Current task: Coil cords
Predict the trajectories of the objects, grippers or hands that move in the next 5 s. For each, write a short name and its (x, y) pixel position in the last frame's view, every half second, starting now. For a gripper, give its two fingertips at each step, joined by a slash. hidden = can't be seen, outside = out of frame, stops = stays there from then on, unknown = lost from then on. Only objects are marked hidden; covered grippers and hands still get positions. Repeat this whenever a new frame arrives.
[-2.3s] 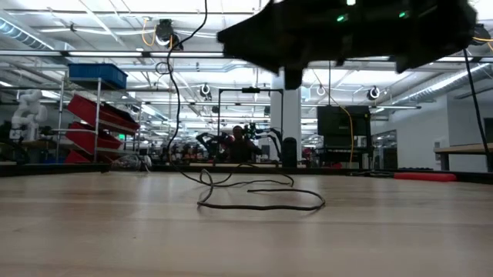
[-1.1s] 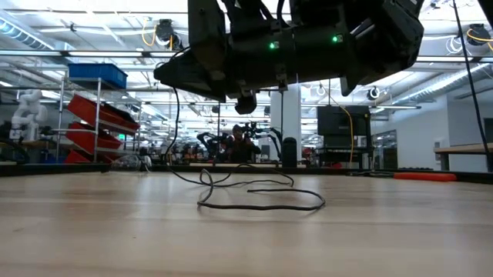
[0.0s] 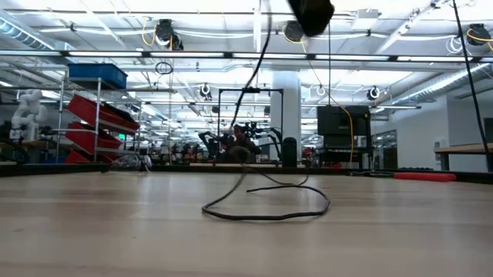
black cord: (262, 162) (276, 165) (272, 165) (262, 164) (259, 162) (279, 158) (297, 161) (287, 157) (270, 152) (262, 152) (248, 155)
robot's right gripper: outside outside outside (197, 14)/(197, 14) outside outside outside outside outside outside outside

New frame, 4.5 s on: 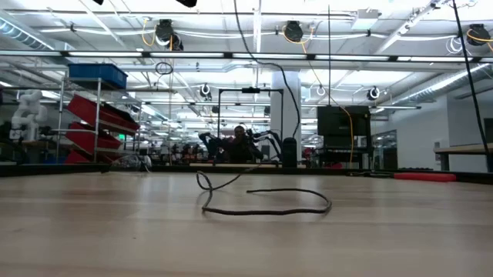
black cord: (263, 152) (249, 155) (248, 157) (249, 158) (252, 158) (255, 158) (256, 157) (253, 157) (247, 158) (223, 162) (220, 162)
robot's right gripper: outside outside outside outside outside outside outside outside outside outside (247, 69)/(252, 79)

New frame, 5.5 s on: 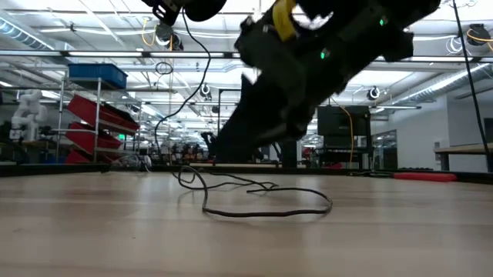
black cord: (221, 163) (222, 164) (232, 157) (253, 141) (281, 144) (303, 159) (327, 149) (380, 126) (434, 103) (353, 177) (292, 134)
robot's right gripper: (215, 146)/(224, 150) (216, 176)/(225, 175) (223, 184)/(224, 184) (236, 147)/(236, 147) outside outside outside outside outside outside outside

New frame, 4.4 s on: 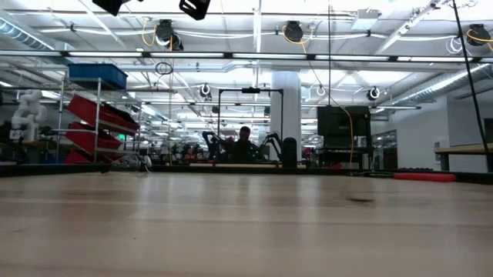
black cord: (370, 189) (309, 145) (247, 102) (244, 99) (246, 100) (257, 111) (291, 149) (288, 154) (275, 154) (268, 155) (267, 154)
robot's right gripper: outside outside outside outside outside outside outside outside (217, 32)/(224, 33) (208, 30)/(213, 32) (218, 26)/(218, 26)

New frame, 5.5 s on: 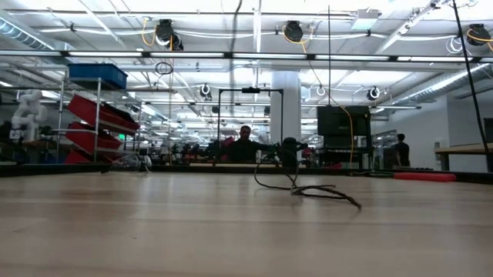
black cord: (279, 154) (314, 148) (270, 135) (260, 140) (249, 144) (238, 146) (234, 147) (247, 144) (240, 145) (246, 138) (248, 136)

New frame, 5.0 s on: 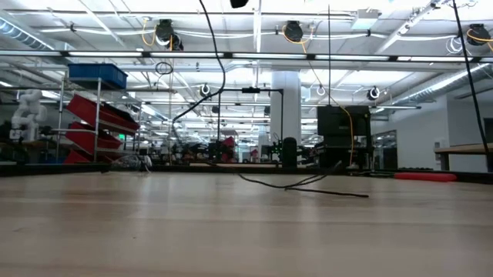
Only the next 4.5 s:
black cord: (248, 136) (250, 138) (254, 136) (252, 140) (261, 139) (293, 131) (302, 128) (294, 122) (288, 125) (288, 129)

